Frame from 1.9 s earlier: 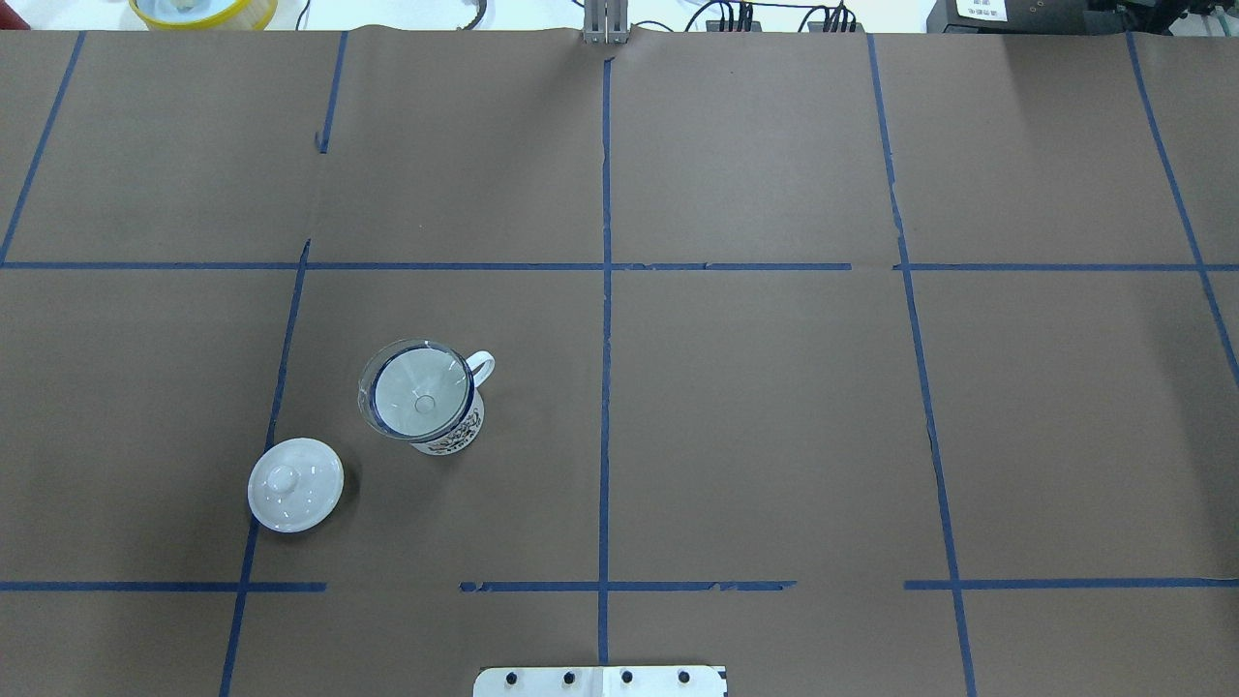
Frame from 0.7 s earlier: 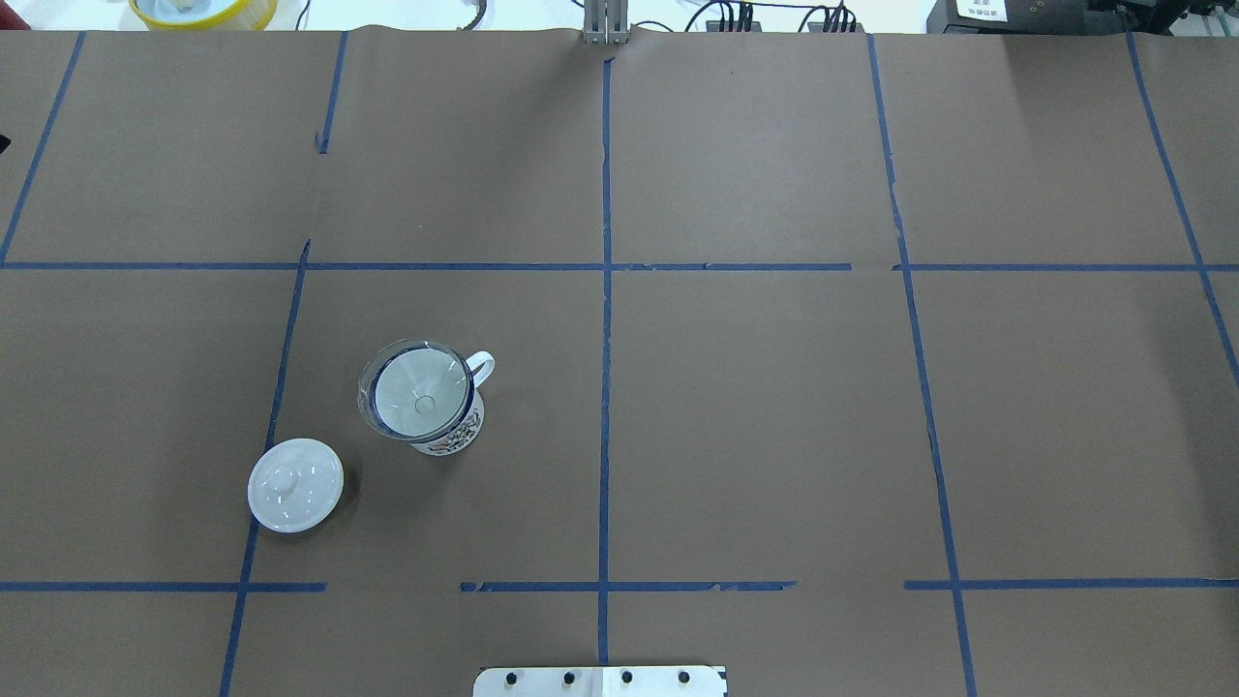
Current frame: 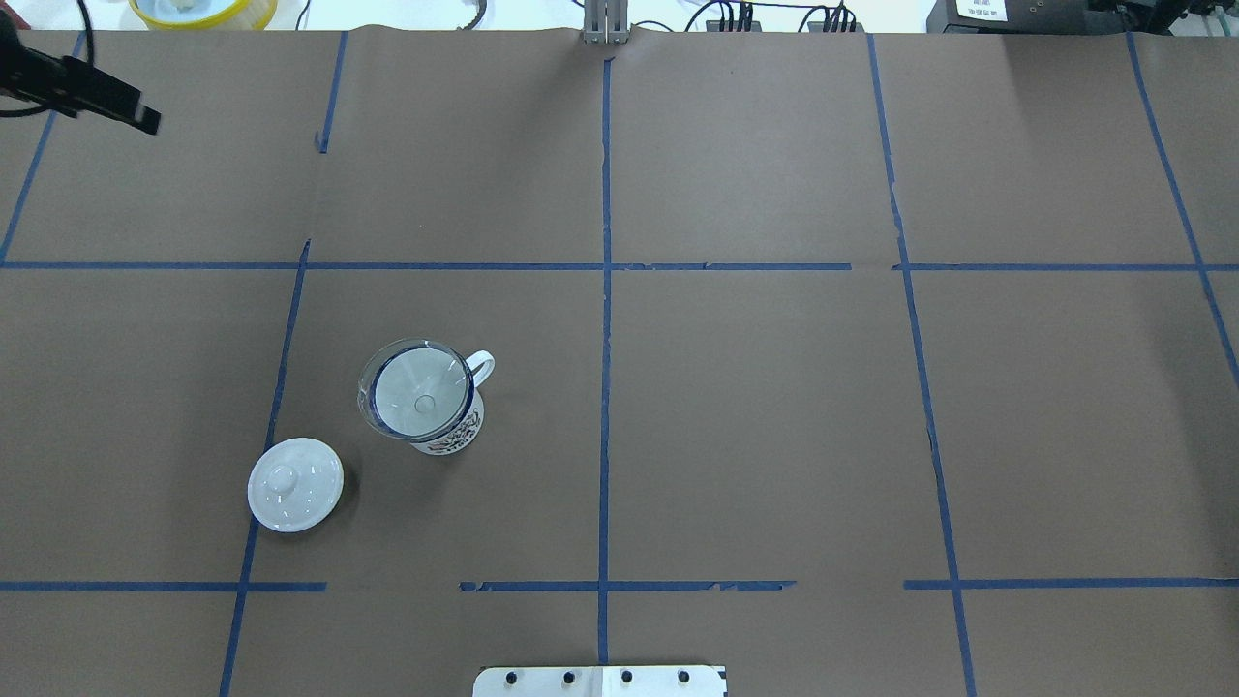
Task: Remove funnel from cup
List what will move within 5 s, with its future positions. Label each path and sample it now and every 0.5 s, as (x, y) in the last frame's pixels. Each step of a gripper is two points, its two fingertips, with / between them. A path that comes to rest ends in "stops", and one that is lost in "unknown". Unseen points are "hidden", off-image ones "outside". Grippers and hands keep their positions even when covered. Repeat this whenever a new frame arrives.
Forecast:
clear glass funnel: (416, 393) (416, 393) (416, 393) (416, 393) (416, 393) (411, 386) (380, 356) (378, 235) (376, 147) (364, 152) (357, 156)
robot's left gripper: (106, 125)/(179, 138) (300, 254)/(377, 242) (384, 322)/(465, 308) (426, 364)/(496, 355) (449, 371)/(483, 367) (460, 372)/(464, 371) (441, 345)/(445, 344) (413, 196)/(417, 194) (382, 70)/(383, 66) (354, 81)/(355, 78) (361, 120)/(362, 116)

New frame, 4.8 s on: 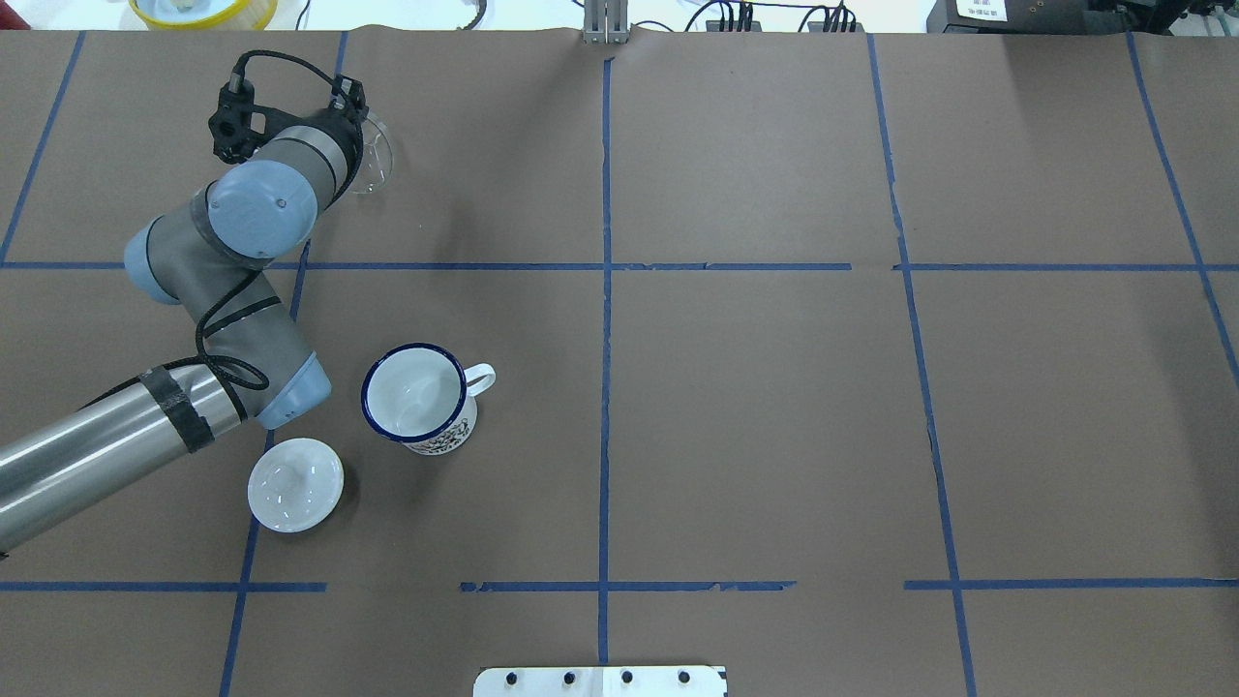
robot's left gripper: (358, 111)/(358, 108) (359, 130)/(366, 106) (332, 144)/(367, 86) (211, 249)/(282, 216) (181, 398)/(262, 388) (219, 492)/(299, 489) (245, 497)/(316, 494) (268, 493)/(318, 491) (267, 487)/(313, 486) (265, 476)/(304, 473) (267, 475)/(303, 473)

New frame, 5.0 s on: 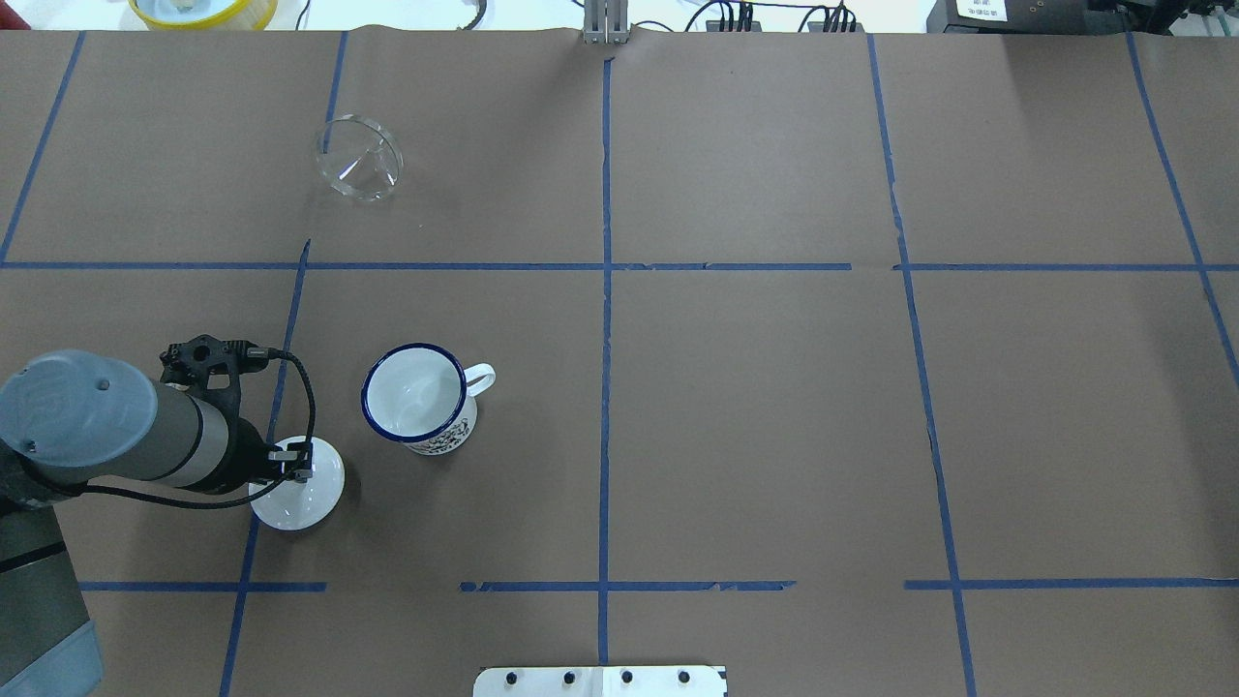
white lid with knob: (296, 482) (296, 482) (287, 412) (277, 334) (336, 347) (397, 364) (412, 372) (410, 383) (410, 396) stops
robot's left gripper: (267, 475)/(303, 473) (270, 475)/(302, 473) (238, 416)/(268, 413) (240, 326)/(275, 321) (350, 318)/(383, 310) (390, 356)/(421, 348) (389, 362)/(420, 354) (393, 379)/(424, 372) (389, 388)/(421, 381) (385, 391)/(420, 383) (358, 381)/(432, 365)

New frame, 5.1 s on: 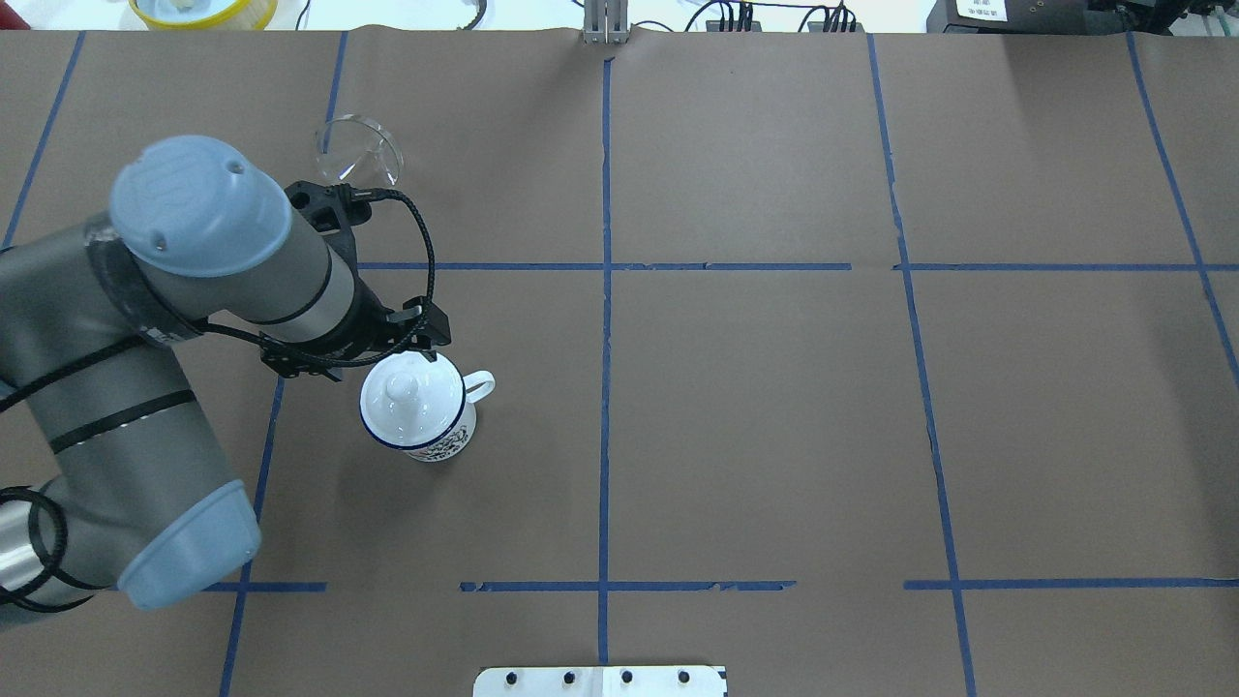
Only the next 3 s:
robot's left gripper: (342, 370)/(426, 354) (159, 274)/(245, 281) outside outside outside outside outside

